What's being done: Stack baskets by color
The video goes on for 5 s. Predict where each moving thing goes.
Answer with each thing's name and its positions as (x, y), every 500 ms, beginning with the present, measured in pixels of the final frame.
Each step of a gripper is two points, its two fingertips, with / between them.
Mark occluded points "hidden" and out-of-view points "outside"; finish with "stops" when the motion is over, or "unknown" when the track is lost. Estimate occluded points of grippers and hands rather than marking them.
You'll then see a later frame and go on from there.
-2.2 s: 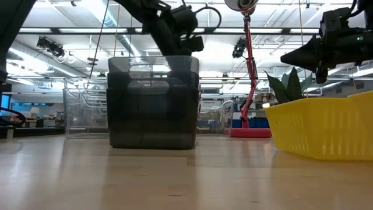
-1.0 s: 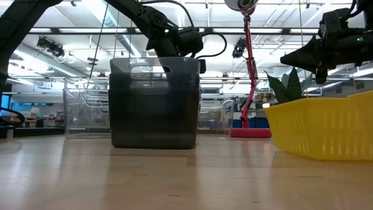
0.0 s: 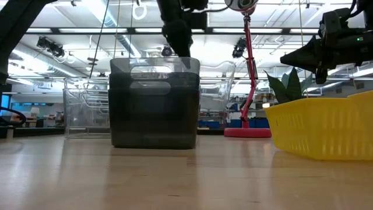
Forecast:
clear plastic bin: (189, 83) (179, 59) (168, 35) (138, 30) (119, 49) (118, 48) (116, 62) (111, 72) (102, 73) (96, 73) (96, 73)
stack of clear plastic bins: (104, 109) (104, 109) (104, 109) (104, 109) (104, 109) (104, 109) (105, 107) (104, 105) (99, 101) (94, 99) (94, 99)
stack of dark gray bins: (154, 103) (154, 103) (154, 103) (154, 103) (154, 103) (154, 103) (160, 103) (168, 102) (179, 102) (189, 101) (189, 101)
robot's left gripper: (191, 68)/(191, 68) (186, 50)/(186, 50) (155, 21)/(155, 21) (113, 22)/(113, 22) (86, 27)/(86, 27) (84, 28)/(84, 28) (70, 47)/(69, 47) (65, 38)/(65, 38) (46, 50)/(43, 50) (67, 66)/(45, 63) (119, 32)/(107, 24)

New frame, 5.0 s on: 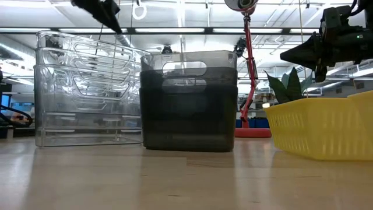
robot's left gripper: (119, 32)/(107, 24) (148, 34)/(146, 27) (149, 36)/(148, 26) (148, 17)/(146, 6) (126, 14)/(121, 4) (106, 13)/(99, 3) outside outside outside outside outside
robot's right gripper: (280, 57)/(280, 57) (280, 57)/(280, 57) (285, 14)/(285, 15) (274, 13)/(273, 14) (279, 54)/(279, 55) (302, 51)/(300, 57) (327, 22)/(323, 36) outside outside outside outside

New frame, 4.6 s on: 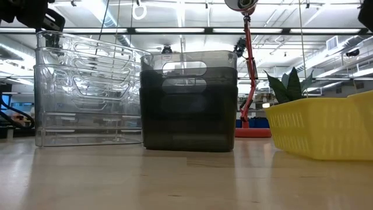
yellow slotted basket: (368, 121) hidden hidden hidden (367, 106) (354, 36) (331, 52) (328, 79) (328, 97) (328, 114) (328, 121)
robot's right gripper: outside outside outside outside outside outside outside/(372, 40) (367, 61)/(366, 61) outside (370, 61)/(352, 70) (327, 95)/(323, 96)

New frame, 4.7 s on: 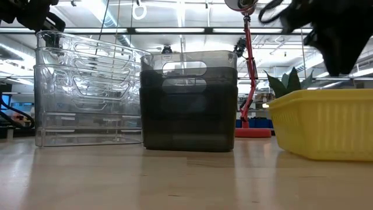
yellow slotted basket: hidden hidden hidden hidden hidden hidden hidden hidden hidden (310, 48) (320, 73)
robot's left gripper: outside outside outside (49, 4)/outside (48, 9)/outside stops
robot's right gripper: (344, 74)/(333, 77) (314, 100)/(312, 103) (303, 107)/(309, 107) (306, 118)/(314, 118) (305, 113)/(313, 114) (308, 110)/(316, 110) (316, 126)/(324, 126) (322, 119)/(322, 119) (298, 67)/(298, 68) (323, 15)/(322, 16) outside

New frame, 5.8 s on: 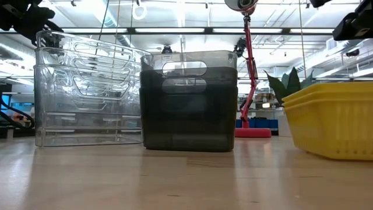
robot's left gripper: (48, 11)/outside (51, 7)/outside (57, 14)/(40, 1) outside outside outside outside stops
robot's right gripper: outside (345, 43)/(338, 48) (293, 47)/(293, 48) (278, 53)/(278, 53) (277, 50)/(277, 50) (273, 55)/(273, 55) stops

